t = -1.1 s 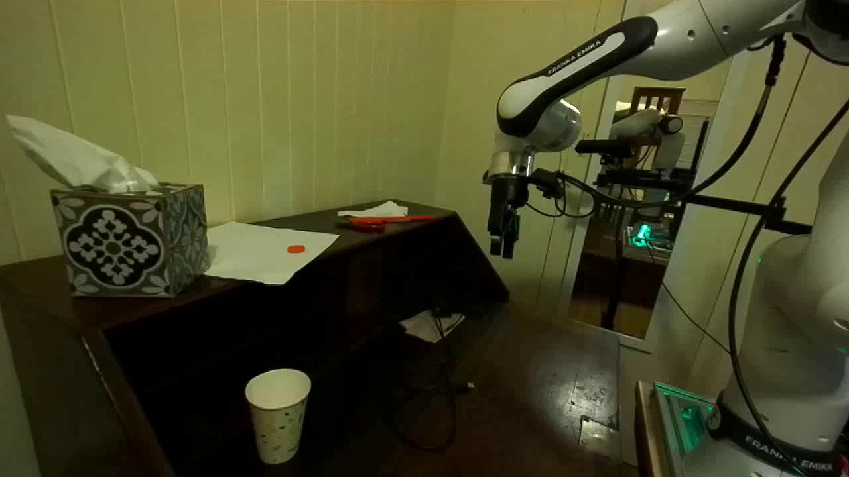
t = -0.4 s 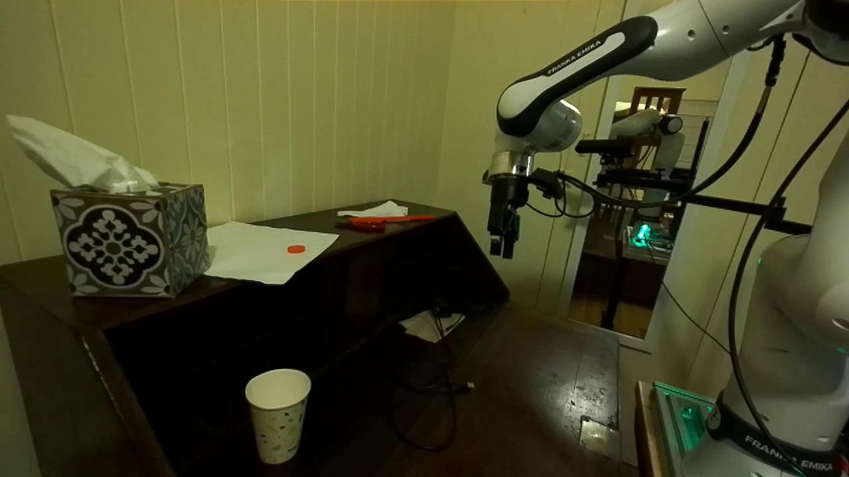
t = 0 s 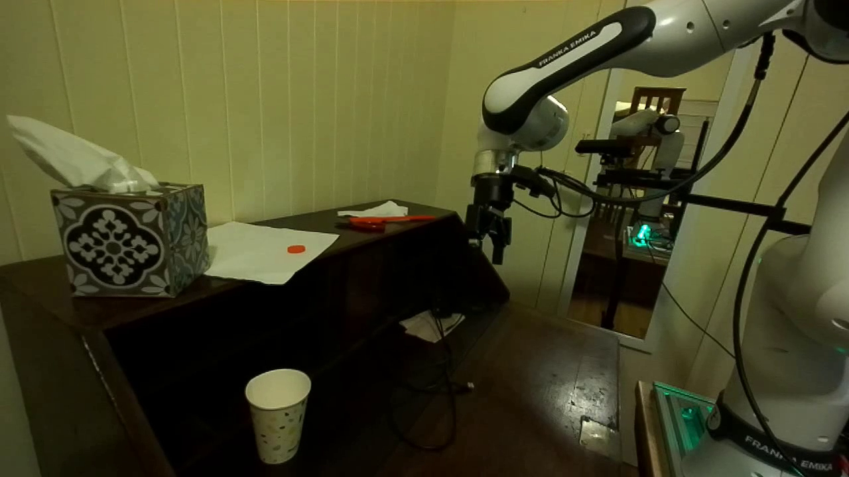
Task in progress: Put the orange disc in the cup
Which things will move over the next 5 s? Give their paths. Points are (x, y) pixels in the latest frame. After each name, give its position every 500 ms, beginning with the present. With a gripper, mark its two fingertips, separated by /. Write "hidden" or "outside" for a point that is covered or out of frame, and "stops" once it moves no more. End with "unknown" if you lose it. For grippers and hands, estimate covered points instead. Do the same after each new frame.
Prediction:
gripper: (498, 262)/(477, 259) (448, 276)/(410, 271) (405, 304)/(361, 302) (406, 307)/(363, 307) (388, 286)/(344, 283) (337, 218)/(294, 214) (307, 205)/(266, 210) (308, 208)/(267, 212) (317, 221)/(279, 228) (312, 234)/(278, 243) (313, 236)/(282, 245)

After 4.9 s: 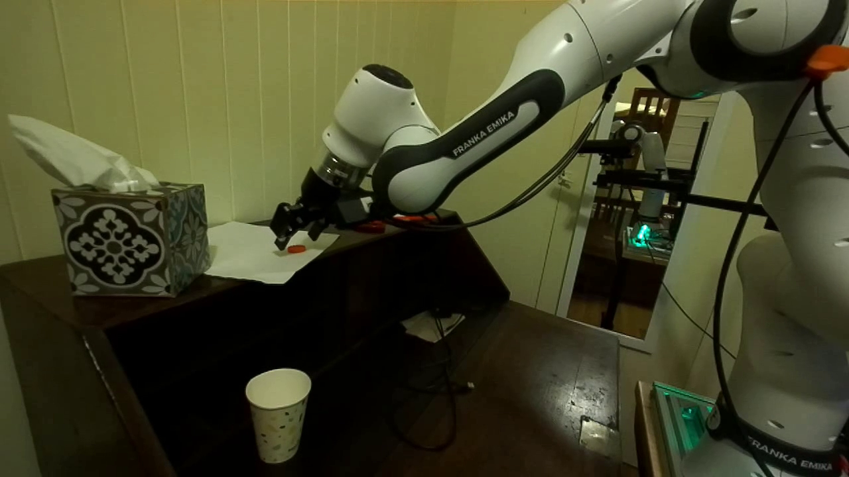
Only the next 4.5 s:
orange disc: (296, 249) (297, 248) (296, 253) (293, 261) (291, 268) (303, 299) (304, 337) (289, 354) (280, 354) hidden
gripper: (312, 235)/(281, 244) (309, 241)/(282, 249) (301, 242)/(287, 246) (285, 237)/(271, 240) (281, 258)/(269, 262) (306, 292)/(297, 299) (301, 330)/(292, 340) (286, 345)/(276, 356) (279, 341)/(268, 352) (282, 330)/(258, 354)

